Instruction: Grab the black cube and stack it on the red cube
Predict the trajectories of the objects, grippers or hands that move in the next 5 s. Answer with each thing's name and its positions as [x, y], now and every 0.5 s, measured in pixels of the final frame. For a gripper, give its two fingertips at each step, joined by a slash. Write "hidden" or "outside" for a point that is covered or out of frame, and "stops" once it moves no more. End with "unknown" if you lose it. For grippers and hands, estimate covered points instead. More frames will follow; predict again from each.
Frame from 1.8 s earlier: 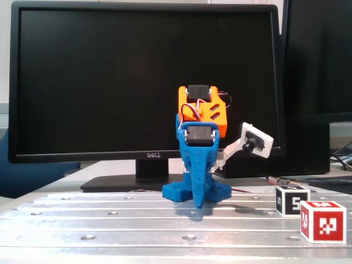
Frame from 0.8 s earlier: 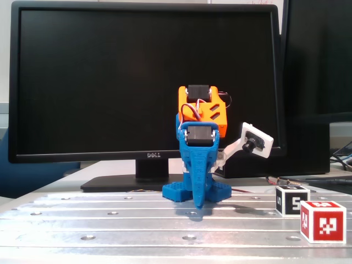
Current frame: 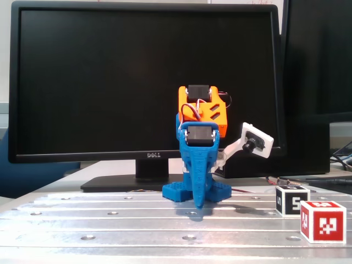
blue robot gripper: [199, 206]/[199, 208] [199, 205]/[199, 207] [199, 189]/[199, 191] [216, 174]/[217, 176] [245, 171]/[247, 173] [261, 169]/[263, 171] [277, 173]/[278, 175] [280, 178]/[285, 181] [280, 184]/[289, 188] [279, 189]/[294, 195] [283, 193]/[300, 200]

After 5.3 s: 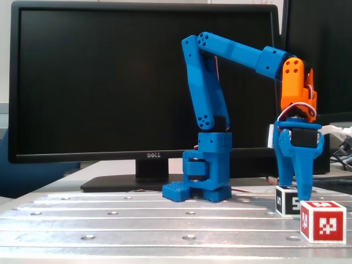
black cube: [293, 201] [293, 201] [293, 201] [293, 201] [292, 201] [298, 190] [305, 176] [311, 165] [310, 164] [328, 162] [328, 170]
blue robot gripper: [287, 196]/[304, 203] [285, 204]/[301, 213] [285, 204]/[300, 213] [285, 204]/[298, 213] [285, 205]/[296, 213] [288, 193]/[306, 202] [292, 179]/[318, 187] [295, 168]/[328, 176] [293, 172]/[332, 175] [307, 171]/[350, 173] [307, 180]/[351, 180]

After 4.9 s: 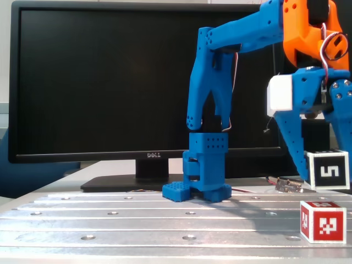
black cube: [327, 170] [331, 169] [326, 182] [324, 184] [323, 186] [323, 185] [323, 187] stops
blue robot gripper: [307, 180]/[351, 180] [310, 179]/[351, 178] [305, 192]/[350, 192] [303, 194]/[348, 194] [302, 195]/[346, 195] [302, 195]/[347, 195] [302, 195]/[350, 186] [300, 194]/[351, 180] [296, 183]/[351, 170] [286, 166]/[346, 153] [254, 146]/[316, 134]

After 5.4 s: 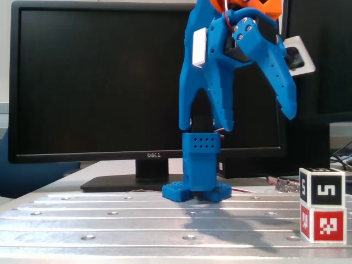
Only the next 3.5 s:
blue robot gripper: [229, 130]/[291, 118] [219, 151]/[239, 150] [218, 165]/[227, 159] [209, 174]/[214, 171] [199, 183]/[201, 183] [194, 191]/[194, 193] [194, 205]/[194, 207] [194, 206]/[194, 208]

